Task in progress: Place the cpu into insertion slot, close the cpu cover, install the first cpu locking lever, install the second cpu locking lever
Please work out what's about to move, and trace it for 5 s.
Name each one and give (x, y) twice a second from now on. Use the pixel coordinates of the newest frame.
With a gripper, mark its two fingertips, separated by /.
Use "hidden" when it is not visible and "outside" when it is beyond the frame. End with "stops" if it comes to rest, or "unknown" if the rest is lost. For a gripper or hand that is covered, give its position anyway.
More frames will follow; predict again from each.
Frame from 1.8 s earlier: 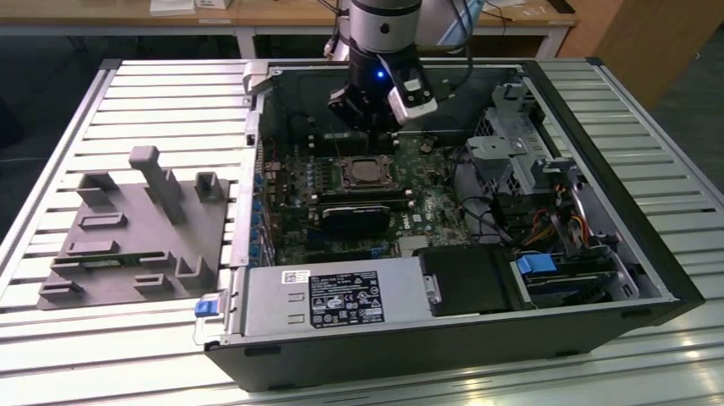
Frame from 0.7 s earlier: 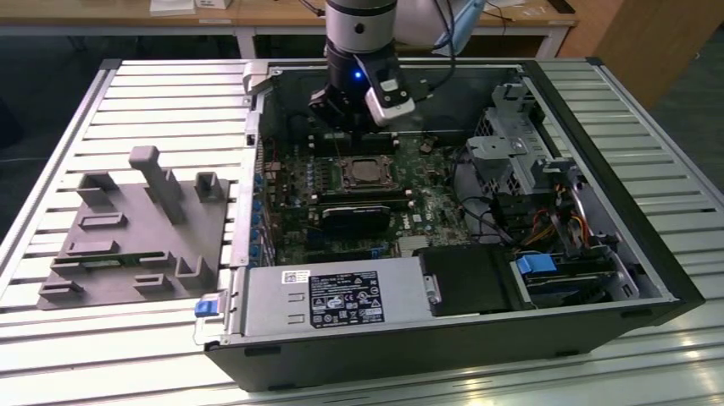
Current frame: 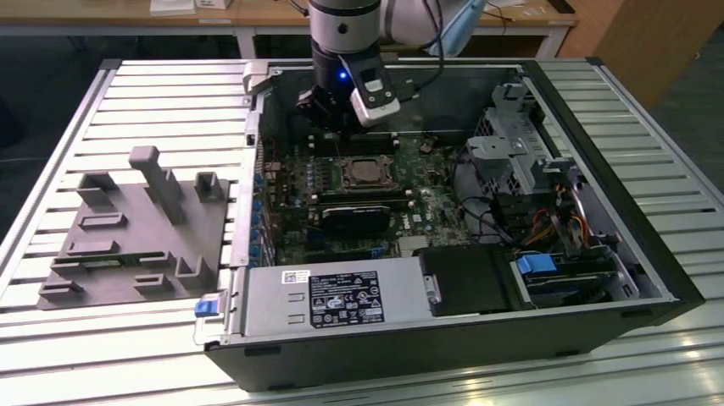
gripper: (346, 148)/(346, 148) (340, 146)/(340, 146) (334, 142)/(334, 142) (329, 138)/(329, 138) (326, 132)/(326, 132) (324, 129)/(324, 129) (324, 130)/(324, 130) (325, 131)/(325, 131) (329, 132)/(329, 132) (337, 132)/(337, 132) (346, 132)/(345, 132)

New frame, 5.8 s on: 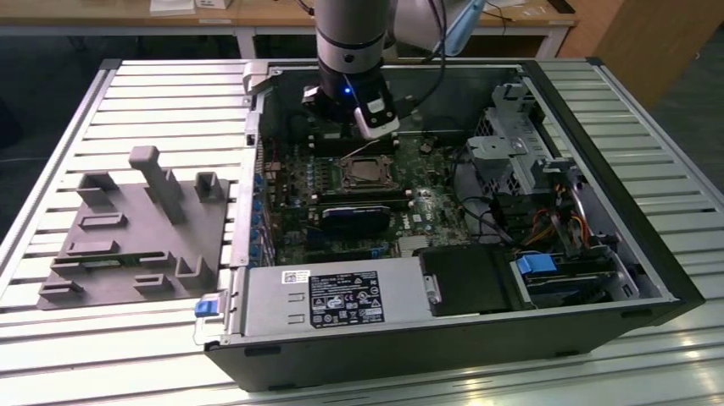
gripper: (349, 132)/(349, 132) (353, 133)/(353, 133) (358, 134)/(358, 134) (363, 134)/(362, 134) (363, 136)/(363, 136) (364, 139)/(364, 139) stops

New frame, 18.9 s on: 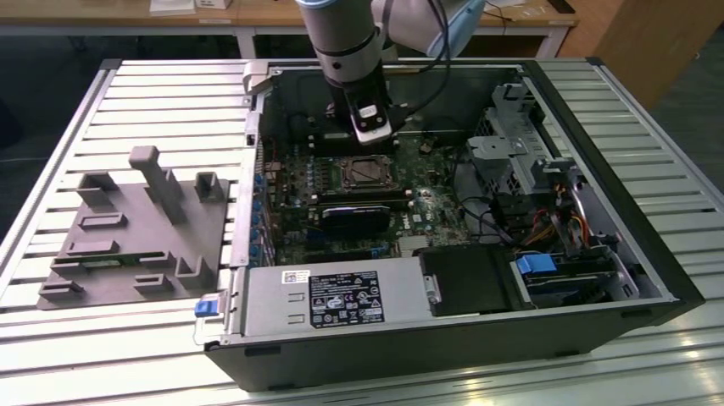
gripper: (377, 148)/(377, 148) (373, 150)/(373, 150) (372, 154)/(372, 154) (371, 157)/(371, 157) (371, 160)/(371, 160) (371, 163)/(371, 163) (372, 166)/(372, 166) (372, 168)/(372, 168) (372, 168)/(372, 168) (372, 165)/(372, 165) (373, 161)/(373, 161)

